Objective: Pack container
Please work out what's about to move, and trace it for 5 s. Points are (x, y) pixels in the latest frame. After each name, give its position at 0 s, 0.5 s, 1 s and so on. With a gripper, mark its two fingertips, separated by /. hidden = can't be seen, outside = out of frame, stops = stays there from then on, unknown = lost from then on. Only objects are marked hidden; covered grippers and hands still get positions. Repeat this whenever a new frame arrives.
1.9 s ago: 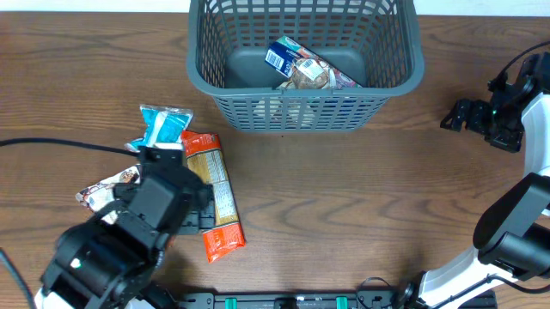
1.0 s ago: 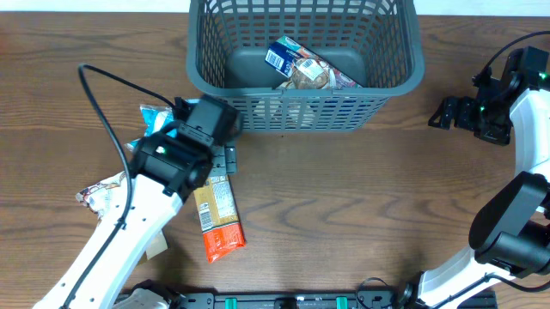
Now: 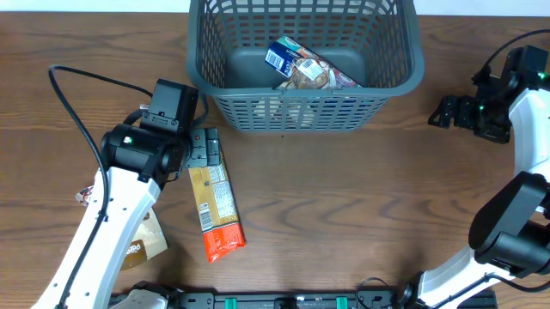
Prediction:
orange spaghetti packet: (213, 196) (213, 196) (213, 196) (213, 196) (213, 196) (210, 195) (206, 199) (192, 200) (172, 169) (158, 77) (176, 33)
robot's left gripper: (165, 146)/(211, 145) (167, 149)/(209, 145) (167, 191)/(210, 179) (187, 199)/(226, 185) (195, 196)/(231, 185) (203, 193)/(218, 189) (203, 198)/(212, 196) (190, 198)/(199, 196) (174, 172)/(182, 171) (155, 80)/(165, 80) (169, 24)/(179, 26)

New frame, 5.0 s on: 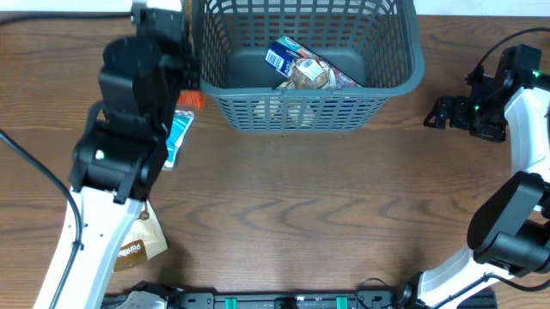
orange spaghetti packet: (177, 30) (185, 21) (196, 19) hidden hidden (289, 50) (290, 67) (289, 82) (287, 87) stops
robot's left gripper: (169, 20)/(179, 22) (187, 4)/(196, 7) (210, 4)/(219, 9) outside (269, 17)/(274, 24) (276, 50)/(278, 58) (283, 46)/(286, 59) (280, 35)/(287, 62) (276, 28)/(287, 73) (266, 14)/(281, 63) outside/(248, 32)

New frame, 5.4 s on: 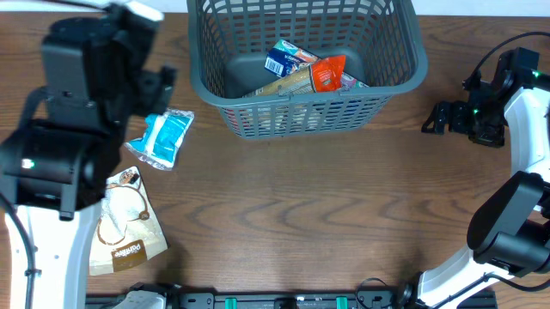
teal snack packet: (161, 136) (161, 136) (161, 136) (161, 136) (161, 136) (161, 136) (161, 135) (158, 134) (136, 92) (193, 56) (250, 19)
robot's left gripper: (86, 47)/(152, 68) (77, 67)/(133, 74) (117, 94)/(160, 99) (138, 118)/(176, 123) (145, 130)/(182, 135) (148, 137)/(183, 144) (163, 140)/(166, 141) (160, 138)/(164, 139) (127, 86)/(133, 87) (156, 31)/(162, 34) outside

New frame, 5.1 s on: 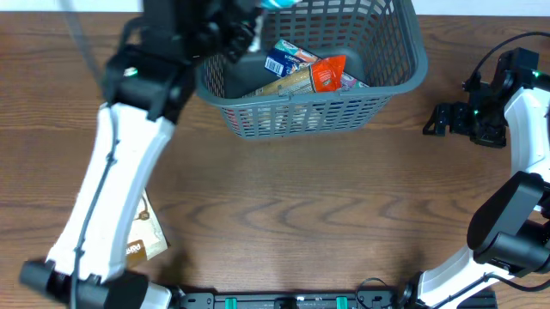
teal snack packet: (261, 12) (265, 39) (269, 67) (256, 74) (251, 77) stops
robot's left gripper: (260, 0)/(264, 5) (273, 24)/(276, 29) (266, 60)/(268, 64) (257, 48)/(272, 78) (196, 1)/(227, 35) (70, 89)/(130, 104) (90, 172)/(144, 170) (94, 222)/(139, 201) (86, 219)/(128, 195) (97, 213)/(136, 192) (108, 224)/(146, 205)

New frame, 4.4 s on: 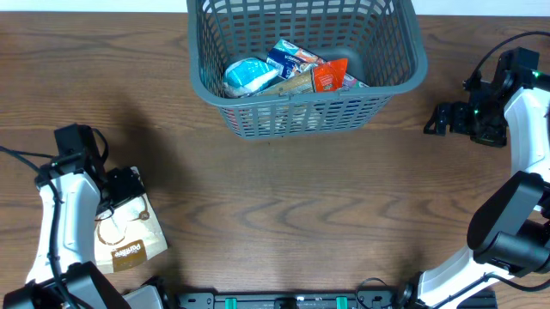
beige and brown pouch: (124, 221) (125, 221) (125, 220) (125, 216) (124, 208) (121, 189) (115, 135) (155, 62) (241, 36) (267, 37) (273, 46)
robot's left gripper: (94, 211)/(134, 190) (108, 225)/(147, 206) (106, 218)/(145, 200) (105, 219)/(144, 201) (120, 208)/(130, 203) (125, 195)/(126, 195) (110, 131)/(111, 131) (143, 52)/(143, 52) (238, 16)/(239, 17) (267, 15)/(268, 15) (271, 34)/(272, 35)

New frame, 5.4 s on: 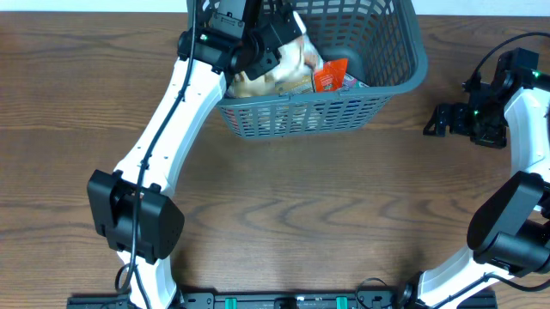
robot's left gripper: (264, 31)/(276, 55) (254, 18)/(277, 60) outside (36, 1)/(107, 2) (64, 87)/(126, 79) (108, 155)/(162, 154) (111, 166)/(165, 166) (114, 171)/(167, 170) (125, 196)/(174, 196) (131, 216)/(178, 215) (131, 216)/(178, 216)
robot's right gripper: (433, 132)/(473, 141) (433, 131)/(473, 140) (436, 124)/(477, 133) (468, 73)/(521, 75) (433, 106)/(487, 102) (405, 180)/(458, 174) (401, 193)/(453, 186) (400, 195)/(452, 187) (401, 194)/(453, 187) (399, 191)/(450, 185) (401, 152)/(454, 147)

